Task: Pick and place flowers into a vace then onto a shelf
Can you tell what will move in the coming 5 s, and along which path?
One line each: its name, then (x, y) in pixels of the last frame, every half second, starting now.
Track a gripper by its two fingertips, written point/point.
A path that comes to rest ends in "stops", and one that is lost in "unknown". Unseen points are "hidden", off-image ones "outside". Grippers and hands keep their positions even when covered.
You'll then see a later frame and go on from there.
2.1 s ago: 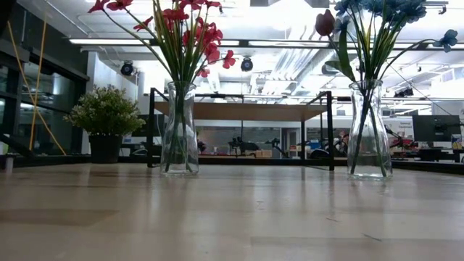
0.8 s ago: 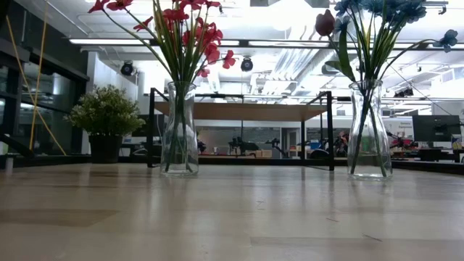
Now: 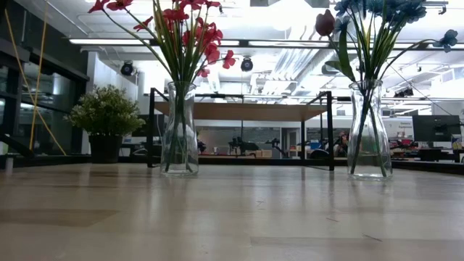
blue flower bunch with grassy leaves: (364, 7) (362, 18) (357, 25) (353, 32) (350, 35) (349, 37) (348, 39) (345, 41) (342, 43) (339, 44) (339, 45)
right gripper: outside outside outside outside outside outside (336, 4)/(344, 6) (335, 18)/(342, 20) (335, 22)/(343, 25) (336, 24)/(344, 27) outside

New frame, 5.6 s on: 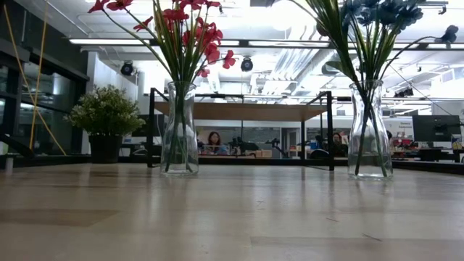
blue flower bunch with grassy leaves: (338, 45) (338, 45) (336, 47) (337, 53) (351, 64) stops
left gripper: outside outside outside outside outside outside outside outside outside (35, 126)/(55, 116) (80, 119)/(104, 113)

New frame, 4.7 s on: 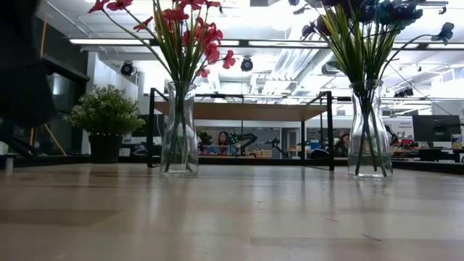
glass vase with red flowers: (181, 88) (181, 88) (181, 88) (181, 88) (181, 88) (181, 88) (182, 88) (187, 88) stops
left gripper: (35, 126)/(55, 116) (109, 114)/(136, 111) (103, 111)/(153, 105) (144, 102)/(186, 94) (158, 109)/(192, 105) (162, 112)/(195, 114) (166, 108)/(198, 110) (172, 106)/(200, 107) (176, 105)/(202, 105) (176, 106)/(203, 107) (175, 112)/(201, 113)

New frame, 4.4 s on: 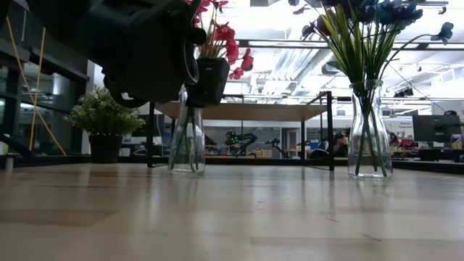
glass vase with red flowers: (191, 88) (191, 88) (190, 88) (188, 89) (190, 89) (195, 66) (195, 40) (185, 16) (198, 15) (194, 22) (200, 32)
left gripper: (176, 105)/(203, 106) (175, 111)/(202, 112) (174, 116)/(200, 118) (172, 121)/(198, 123) (174, 119)/(200, 120) (181, 86)/(206, 87) (181, 48)/(206, 47) (171, 12)/(196, 10) (188, 11)/(210, 10) (185, 29)/(203, 30) (192, 44)/(208, 45)

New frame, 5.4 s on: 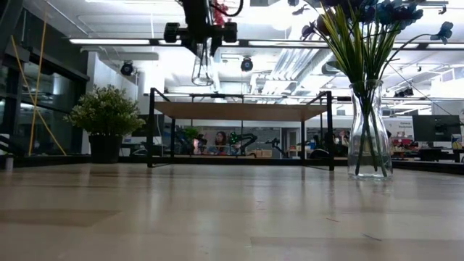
glass vase with red flowers: (204, 41) (199, 49) (194, 58) (192, 61) stops
left gripper: (197, 56)/(212, 57) (192, 66)/(207, 67) (187, 76)/(203, 77) (186, 81)/(202, 82) (185, 83)/(202, 84) (185, 82)/(203, 83) (185, 82)/(204, 82) (184, 82)/(206, 83) (183, 82)/(209, 83) (183, 82)/(211, 82) (184, 77)/(212, 78)

